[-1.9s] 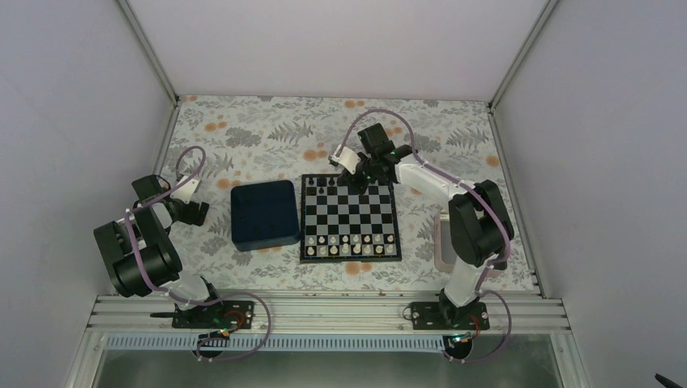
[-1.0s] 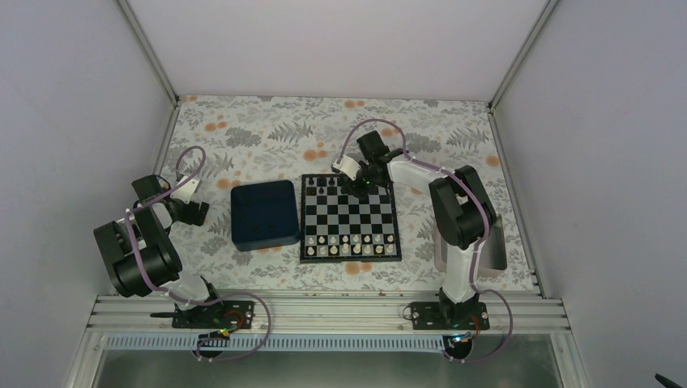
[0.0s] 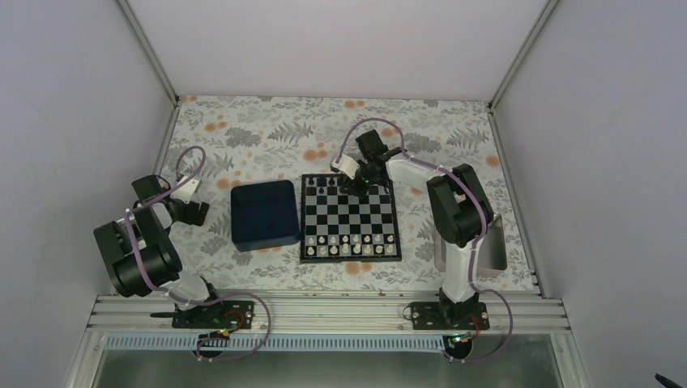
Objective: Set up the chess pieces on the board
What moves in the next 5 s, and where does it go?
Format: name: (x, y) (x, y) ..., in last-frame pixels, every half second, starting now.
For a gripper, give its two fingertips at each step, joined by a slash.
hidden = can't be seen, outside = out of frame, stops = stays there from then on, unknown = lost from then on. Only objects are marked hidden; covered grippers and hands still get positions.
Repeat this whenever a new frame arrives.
black pawn: (244, 218) (244, 218) (244, 218) (244, 218) (244, 218) (244, 218) (245, 209) (283, 189) (343, 177) (353, 188) (353, 189)
robot's right gripper: (342, 190)/(344, 186) (332, 175)/(335, 167) (257, 200)/(259, 186) (248, 218)/(249, 203) (243, 222)/(243, 207) (242, 221)/(242, 213) (244, 218)/(244, 216) (278, 167)/(279, 165) (348, 181)/(349, 179) (351, 185)/(351, 184) (351, 186)/(352, 185)

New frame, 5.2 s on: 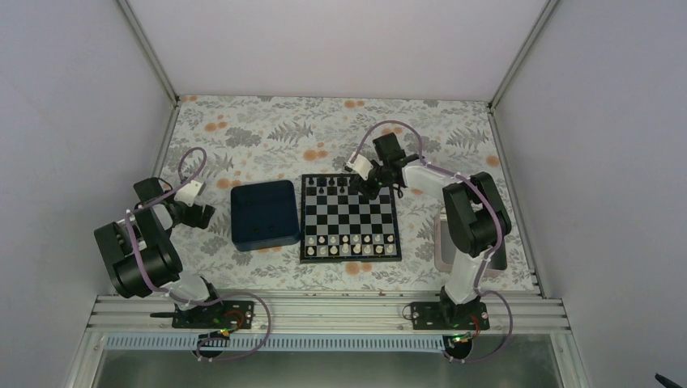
black pawn: (246, 203) (246, 203) (246, 203) (246, 203) (246, 203) (246, 203) (246, 203) (246, 203) (247, 203) (280, 168) (344, 174)
robot's right gripper: (352, 187)/(353, 186) (353, 189)/(354, 188) (353, 191)/(354, 188) (352, 186)/(355, 180) (279, 172)/(282, 160) (252, 212)/(253, 198) (249, 209)/(252, 193) (247, 205)/(249, 195) (249, 203)/(250, 200) (271, 169)/(271, 166) (349, 174)/(350, 172)

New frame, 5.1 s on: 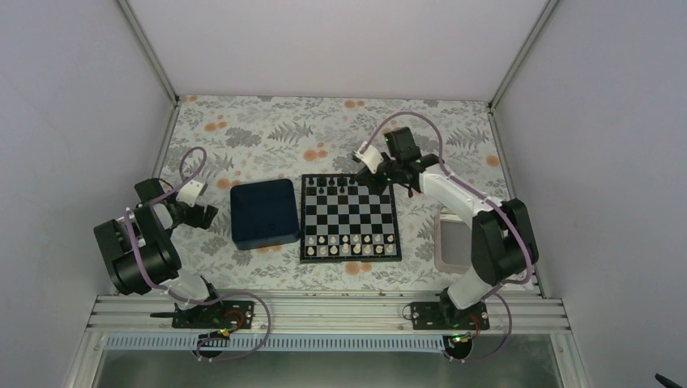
black pawn: (359, 178) (366, 187) (364, 192) (363, 190) (363, 190) (363, 190) hidden hidden hidden hidden hidden
robot's right gripper: (357, 178)/(358, 176) (365, 189)/(366, 188) (363, 192)/(364, 190) (362, 189)/(363, 188) (362, 190)/(364, 187) (362, 189)/(366, 183) (330, 162)/(336, 148) (273, 211)/(273, 196) (274, 221)/(274, 207) (271, 228)/(271, 215) (270, 224)/(270, 222)

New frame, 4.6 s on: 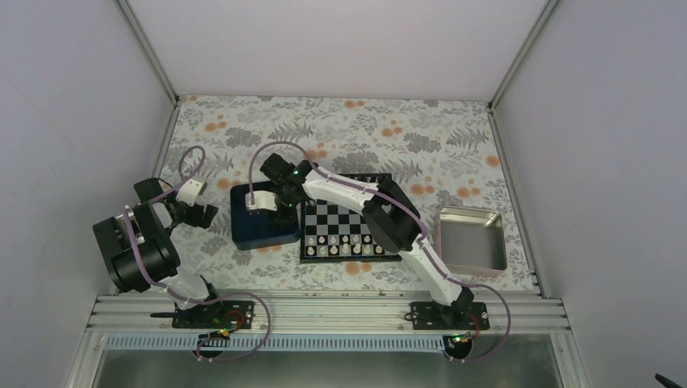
black pawn: (272, 223) (272, 223) (278, 188) (344, 170) (375, 185) (374, 188) (374, 190) (374, 190) (374, 190) hidden hidden
robot's right gripper: (271, 228)/(270, 215) (270, 224)/(270, 222) (277, 190)/(278, 188) (351, 173)/(352, 171) (372, 184)/(374, 182) (374, 186)/(376, 184) (374, 190)/(375, 188) (373, 192)/(376, 186) (350, 172)/(355, 161) (281, 200)/(282, 185) (263, 217)/(262, 202)

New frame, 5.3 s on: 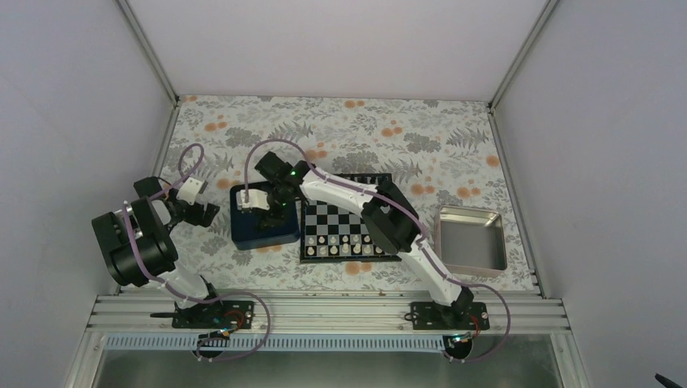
black pawn: (255, 227) (255, 227) (257, 225) (273, 206) (341, 185) (383, 183) (384, 188) stops
robot's right gripper: (259, 230)/(257, 215) (254, 234)/(252, 219) (256, 228)/(256, 225) (268, 199)/(269, 196) (342, 169)/(344, 166) (380, 183)/(382, 181) (384, 190)/(385, 188) stops

